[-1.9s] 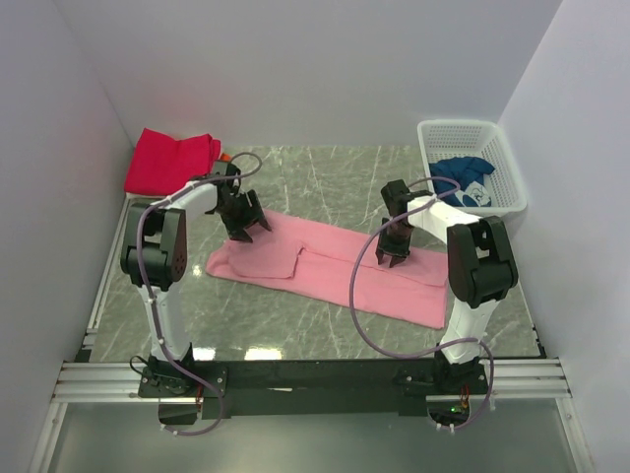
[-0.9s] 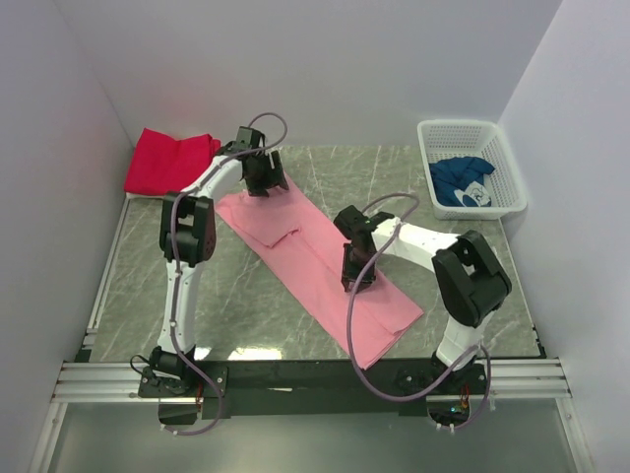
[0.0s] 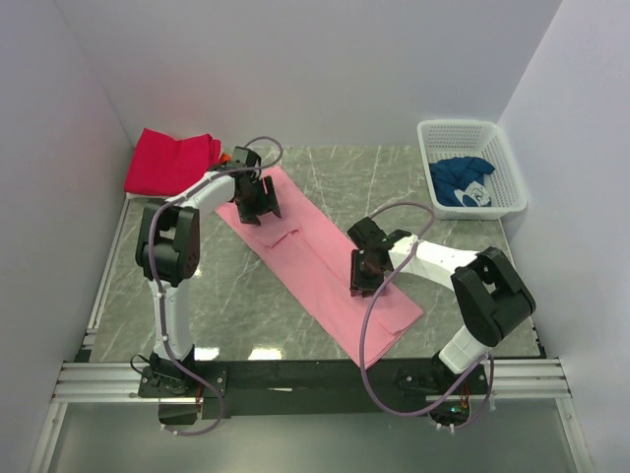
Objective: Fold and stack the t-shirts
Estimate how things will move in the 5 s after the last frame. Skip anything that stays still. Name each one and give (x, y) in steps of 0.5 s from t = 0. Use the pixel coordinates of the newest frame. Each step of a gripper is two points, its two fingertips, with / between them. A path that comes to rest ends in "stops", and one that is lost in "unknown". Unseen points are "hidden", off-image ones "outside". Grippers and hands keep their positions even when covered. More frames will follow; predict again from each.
pink t-shirt: (315, 260) (317, 263) (315, 258) (313, 251) stops
robot's left gripper: (261, 224)/(280, 216) (267, 217)/(285, 211) (285, 197)/(302, 191) (293, 187)/(309, 181) (291, 178)/(310, 173) (260, 233)/(282, 229) (254, 286)/(277, 281) (255, 325)/(277, 320) (263, 338)/(277, 335) (272, 340)/(278, 339) (277, 335)/(277, 335)
robot's right gripper: (352, 293)/(362, 294) (336, 301)/(346, 301) (320, 299)/(329, 299) (315, 294)/(325, 294) (332, 296)/(343, 296) (351, 326)/(363, 326) (356, 341)/(366, 341) (357, 339)/(359, 339) (355, 337)/(355, 337) (355, 337)/(355, 337) (358, 332)/(358, 332)

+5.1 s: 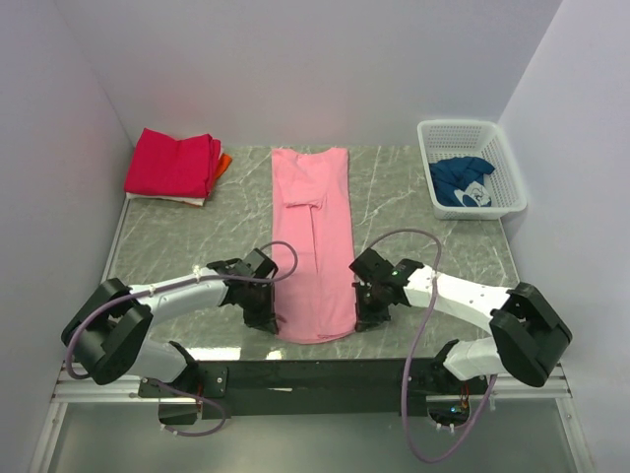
pink t-shirt: (313, 247) (313, 236) (312, 225) (311, 217) (310, 209) (309, 206) stops
robot's left gripper: (277, 331)/(277, 331) (283, 302)/(283, 302) (282, 275)/(282, 275) (274, 242)/(274, 242) (272, 221)/(272, 221) (271, 217)/(271, 217) (273, 213)/(273, 213) (275, 208)/(275, 208) (265, 208)/(278, 199) (261, 235)/(275, 227) (255, 251)/(269, 243)
robot's right gripper: (357, 329)/(357, 329) (352, 302)/(352, 302) (350, 270)/(350, 270) (347, 236)/(347, 236) (345, 216)/(345, 216) (346, 216)/(346, 216) (346, 214)/(346, 214) (348, 213)/(348, 213) (346, 204)/(359, 207) (345, 236)/(357, 239) (339, 258)/(351, 261)

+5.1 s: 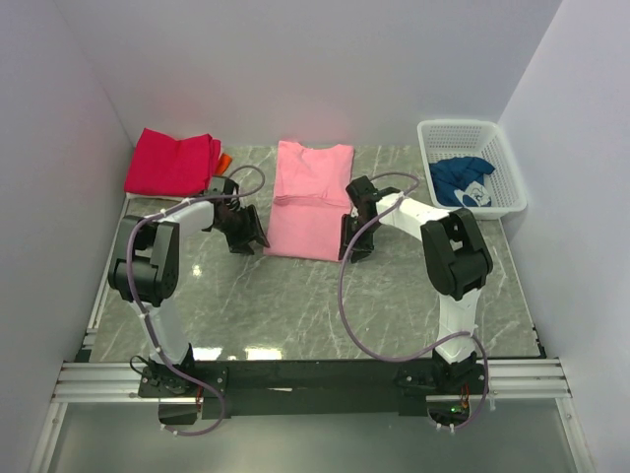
pink t-shirt: (309, 203) (309, 203) (309, 203) (309, 203) (309, 204) (309, 210) (311, 220) (312, 225) (313, 228) (314, 225) (314, 222)
robot's left gripper: (254, 252)/(269, 245) (253, 252)/(266, 246) (257, 253)/(267, 249) (261, 253)/(267, 251) (266, 252)/(266, 252) (262, 246)/(262, 246) (261, 264)/(261, 264) (262, 259)/(262, 259) (270, 226)/(270, 226) (270, 205)/(270, 205) (272, 195)/(272, 195)
robot's right gripper: (340, 258)/(351, 261) (341, 261)/(341, 261) (340, 262)/(340, 262) (339, 262)/(339, 262) (339, 262)/(339, 262) (346, 252)/(346, 252) (355, 275)/(355, 275) (358, 265)/(358, 265) (360, 232)/(360, 232) (358, 207)/(358, 207) (356, 195)/(356, 195)

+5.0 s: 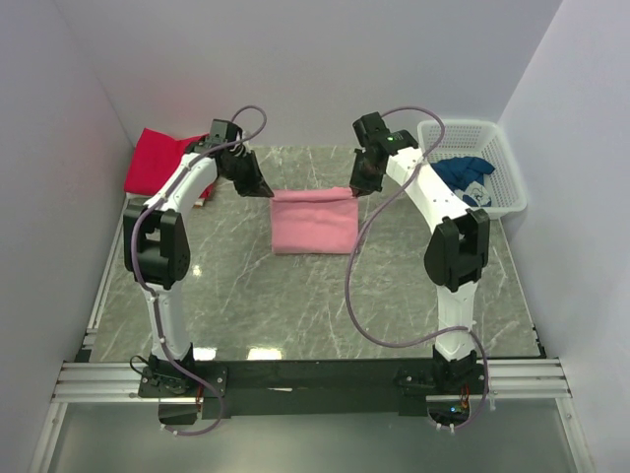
pink t-shirt: (314, 222) (312, 219) (311, 219) (311, 219) (311, 219) (311, 219) (311, 219) (311, 219) (314, 219) (312, 215) (274, 195)
robot's left gripper: (272, 195)/(272, 195) (270, 190)/(270, 190) (253, 193)/(266, 184) (255, 210)/(268, 201) (261, 227)/(273, 219) (264, 223)/(277, 214) (264, 215)/(277, 207) (281, 214)/(294, 207) (295, 216)/(304, 211) (303, 213)/(303, 213) (244, 199)/(245, 200)
robot's right gripper: (356, 195)/(356, 195) (353, 193)/(353, 193) (347, 189)/(363, 194) (337, 204)/(352, 208) (327, 218)/(341, 221) (328, 224)/(342, 226) (328, 224)/(342, 227) (328, 225)/(342, 228) (327, 226)/(341, 229) (329, 226)/(344, 228) (340, 227)/(357, 230)

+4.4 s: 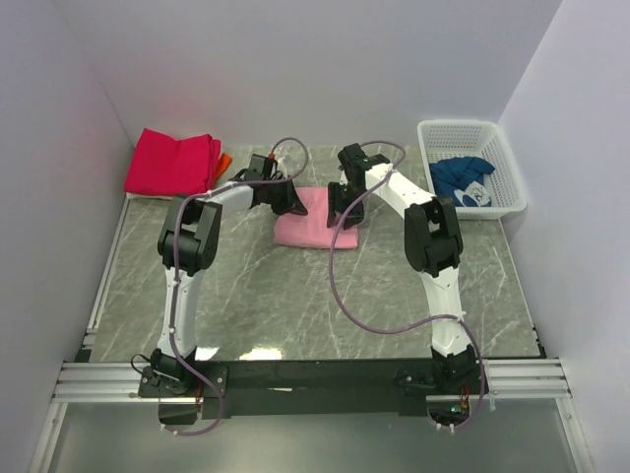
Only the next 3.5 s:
pink t-shirt: (317, 218) (279, 198) (241, 177) (207, 153) (193, 143) (182, 140) (172, 161) (166, 164)
robot's left gripper: (305, 214)/(305, 214) (252, 202)/(253, 202) (222, 164)/(223, 164) (199, 140)/(200, 141) (181, 128)/(182, 128) (169, 129)/(170, 129) (135, 146)/(165, 136) (194, 173)/(223, 161)
robot's right gripper: (329, 226)/(343, 228) (339, 227)/(356, 230) (340, 227)/(357, 230) (342, 228)/(359, 230) (343, 229)/(359, 231) (342, 227)/(359, 229) (347, 232)/(365, 234) (355, 218)/(373, 221)

